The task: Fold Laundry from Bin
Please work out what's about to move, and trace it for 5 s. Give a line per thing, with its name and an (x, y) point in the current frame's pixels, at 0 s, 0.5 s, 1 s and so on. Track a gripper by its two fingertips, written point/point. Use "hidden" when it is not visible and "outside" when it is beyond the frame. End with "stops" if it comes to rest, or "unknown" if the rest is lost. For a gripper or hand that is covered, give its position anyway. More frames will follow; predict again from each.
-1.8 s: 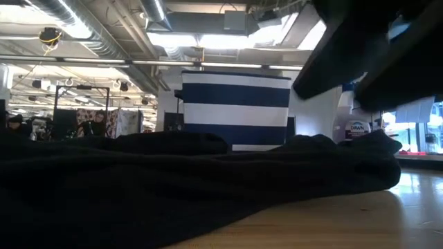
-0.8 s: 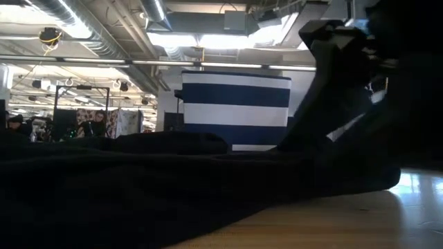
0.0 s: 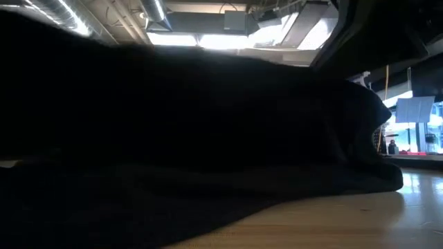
black garment: (173, 137) (167, 122) (177, 125) (183, 125) (189, 142) (197, 171) (201, 183) (209, 178) stops
robot's right gripper: (310, 85)/(310, 85) (324, 96)/(324, 95) (342, 106)/(342, 106) (352, 104)/(351, 104) (387, 128)/(386, 128) (407, 138)/(405, 138) (411, 130)/(401, 128) (373, 27)/(331, 37) (364, 50)/(332, 50) (365, 74)/(348, 74) (318, 139)/(309, 142)

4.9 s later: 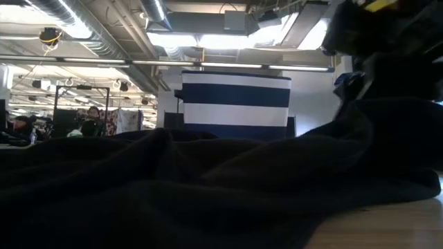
black garment: (209, 178) (211, 180) (218, 185) (227, 190) (234, 193) stops
robot's left gripper: outside outside outside outside outside (49, 125)/(6, 142) (44, 149)/(3, 167) (26, 156)/outside (40, 155)/outside (49, 154)/(6, 173) (50, 154)/(8, 173)
robot's right gripper: (336, 141)/(325, 143) (298, 185)/(292, 185) (324, 202)/(320, 199) (352, 188)/(347, 184) (354, 171)/(351, 169) (322, 85)/(318, 91) (318, 38)/(304, 47) (328, 107)/(291, 102) (391, 204)/(291, 148) (368, 228)/(303, 178) (337, 209)/(310, 187)

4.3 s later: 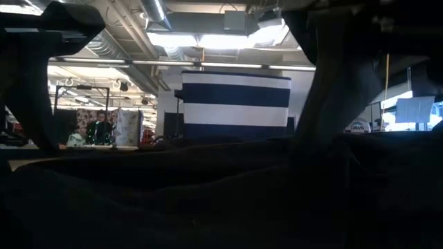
robot's left gripper: (49, 155)/(6, 173) (50, 154)/(7, 173) (48, 155)/(4, 174) (29, 156)/outside (39, 155)/outside (39, 155)/outside (39, 155)/outside stops
robot's right gripper: (379, 219)/(301, 165) (343, 214)/(306, 184) (311, 158)/(297, 149) (314, 140)/(307, 136) (357, 220)/(291, 164) (306, 178)/(283, 154) (325, 138)/(297, 120) (382, 169)/(344, 148) (338, 161)/(295, 128) (357, 186)/(310, 151) (359, 216)/(322, 185)

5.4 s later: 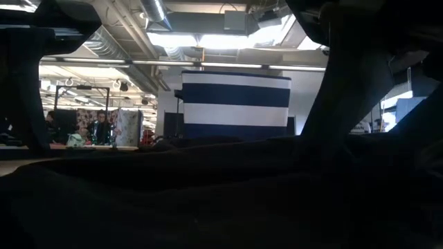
black garment: (235, 194) (237, 191) (242, 179) (234, 168) (227, 145) (234, 149) (232, 147) (231, 147) (230, 147) (230, 151) (230, 152)
robot's left gripper: (41, 156)/outside (41, 156)/outside (53, 126)/(5, 141) (27, 101)/outside (86, 106)/(10, 120) (100, 80)/(44, 88) (111, 63)/(87, 79) (138, 72)/(129, 91) (52, 70)/(31, 86) (67, 101)/(53, 117) (104, 96)/(98, 109)
robot's right gripper: (329, 195)/(299, 166) (317, 184)/(314, 182) (287, 68)/(287, 68) (254, 74)/(254, 74) (244, 5)/(244, 5) (229, 20)/(229, 20) outside (202, 9)/(202, 9) (201, 14)/(201, 14) (194, 28)/(194, 28) (194, 28)/(194, 28)

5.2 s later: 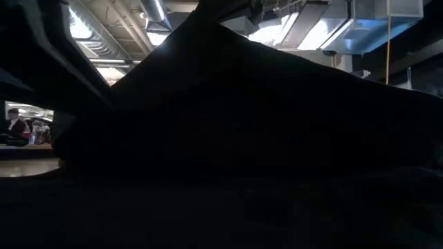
black garment: (230, 152) (230, 153) (230, 154) (230, 154) (225, 151) (203, 141) (190, 140) (183, 158) (180, 169) (186, 175) (199, 181)
robot's left gripper: (114, 102)/(110, 115) (93, 103)/(89, 118) (80, 91)/(77, 106) (82, 94)/(79, 109) (75, 122)/(74, 124) (26, 88)/(26, 88) outside outside outside outside outside
robot's right gripper: (194, 28)/(194, 28) (195, 28)/(195, 28) (194, 27)/(194, 27) (194, 27)/(194, 27) (195, 28)/(195, 28) outside outside (273, 75)/(270, 79) (424, 189)/(362, 186) (401, 171)/(375, 163) (394, 190)/(378, 183)

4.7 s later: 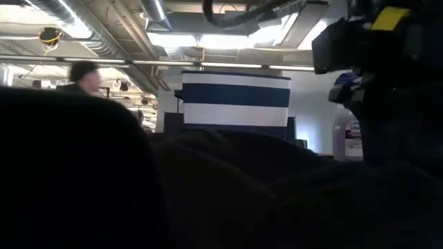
black garment: (190, 178) (204, 183) (225, 184) (241, 186) (237, 188) (232, 190) (232, 190) (232, 190) (232, 190) (232, 189) (232, 185)
robot's left gripper: outside outside (57, 135)/(57, 135) (76, 132)/(76, 132) (77, 132)/(77, 132) (73, 134)/(73, 134) (67, 137)/(67, 137) stops
robot's right gripper: (393, 192)/(373, 184) (398, 203)/(384, 194) (364, 186)/(357, 178) (373, 183)/(368, 179) (376, 95)/(362, 102) (379, 82)/(341, 86) (369, 156)/(305, 121) (320, 193)/(276, 136) (292, 182)/(265, 142) (276, 173)/(251, 131) (260, 138)/(258, 134)

